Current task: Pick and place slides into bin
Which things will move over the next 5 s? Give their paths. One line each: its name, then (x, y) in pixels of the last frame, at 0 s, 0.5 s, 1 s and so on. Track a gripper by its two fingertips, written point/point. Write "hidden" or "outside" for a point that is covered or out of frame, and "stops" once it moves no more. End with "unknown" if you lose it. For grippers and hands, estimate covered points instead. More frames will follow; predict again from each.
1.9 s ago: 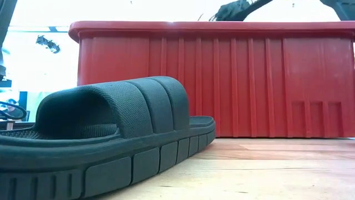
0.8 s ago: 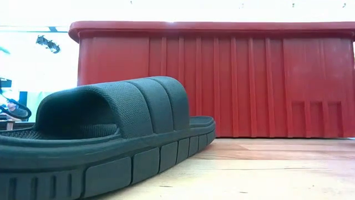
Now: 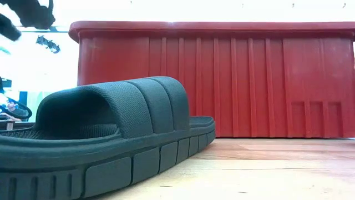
pink slide sandal: hidden hidden hidden hidden hidden hidden hidden (1, 77) hidden (186, 2) (191, 4)

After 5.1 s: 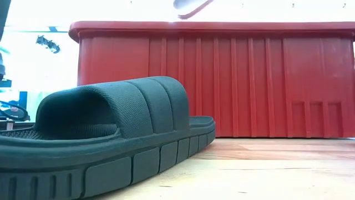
pink slide sandal: (193, 4) hidden hidden hidden hidden hidden hidden (250, 16) hidden hidden hidden
right gripper: outside outside outside outside outside outside outside outside outside (250, 47)/(257, 48) (250, 55)/(258, 56)

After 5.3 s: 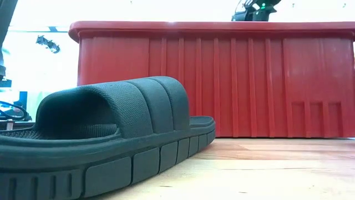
right gripper: (251, 60)/(258, 61) (251, 59)/(266, 60) (260, 49)/(274, 50) (265, 33)/(275, 34) (271, 18)/(275, 19) (268, 32)/(276, 32) (244, 57)/(255, 58) (229, 79)/(240, 80) (222, 92)/(233, 93) outside outside

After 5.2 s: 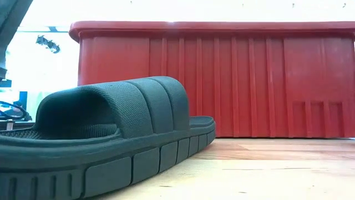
black slide sandal: (103, 138) (103, 138) (103, 138) (103, 138) (99, 138) (96, 121) (148, 25) hidden hidden hidden hidden
left gripper: outside outside outside (143, 52)/(156, 61) (130, 83)/(138, 99) (110, 75)/(104, 100) outside outside outside (176, 43)/(186, 39) (168, 49)/(179, 47)
right gripper: outside outside outside outside (263, 3)/(267, 4) (264, 3)/(268, 4) (269, 4)/(273, 5) (280, 3)/(284, 3) outside outside outside

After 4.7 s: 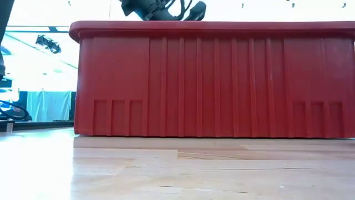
left gripper: (176, 43)/(186, 39) (162, 53)/(175, 53) (166, 72)/(179, 71) (166, 72)/(180, 71) (156, 60)/(183, 58) (152, 57)/(177, 56) (157, 50)/(179, 46) (167, 42)/(185, 36) stops
right gripper: outside outside outside outside outside outside outside (260, 6)/(262, 8) (247, 21)/(254, 24) (242, 50)/(252, 52) (232, 62)/(243, 63)

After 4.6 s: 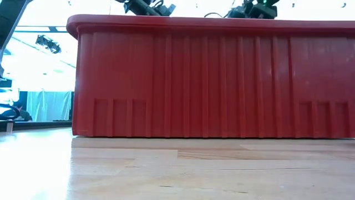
right gripper: (241, 57)/(252, 58) (229, 63)/(240, 65) (217, 69)/(229, 71) (225, 62)/(236, 64) (226, 62)/(237, 64) (223, 66)/(234, 67) (221, 69)/(232, 71) (220, 73)/(231, 75) (220, 79)/(231, 81) (221, 86)/(232, 87) (222, 85)/(233, 87)

